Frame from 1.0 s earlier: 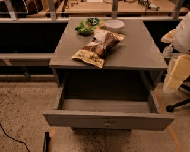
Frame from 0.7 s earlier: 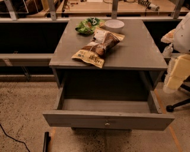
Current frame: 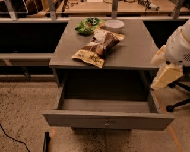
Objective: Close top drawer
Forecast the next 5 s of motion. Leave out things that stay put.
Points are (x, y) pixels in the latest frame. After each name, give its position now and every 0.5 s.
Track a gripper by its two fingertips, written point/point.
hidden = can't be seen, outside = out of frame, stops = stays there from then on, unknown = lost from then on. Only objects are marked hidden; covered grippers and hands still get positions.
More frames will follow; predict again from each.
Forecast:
gray wooden drawer: (107, 101) (107, 101) (107, 101) (107, 101) (107, 101) (107, 101) (107, 101) (107, 97) (107, 90) (106, 83) (106, 79)
white robot gripper with yellow fingers: (151, 63)/(152, 87) (144, 89)/(144, 97) (140, 105)/(140, 109) (139, 107)/(139, 110) (140, 112)/(139, 116) (138, 117)/(137, 121) (134, 121)/(134, 124) (132, 115)/(131, 119) (129, 104)/(129, 108) (128, 94)/(128, 97) (129, 88)/(128, 91)

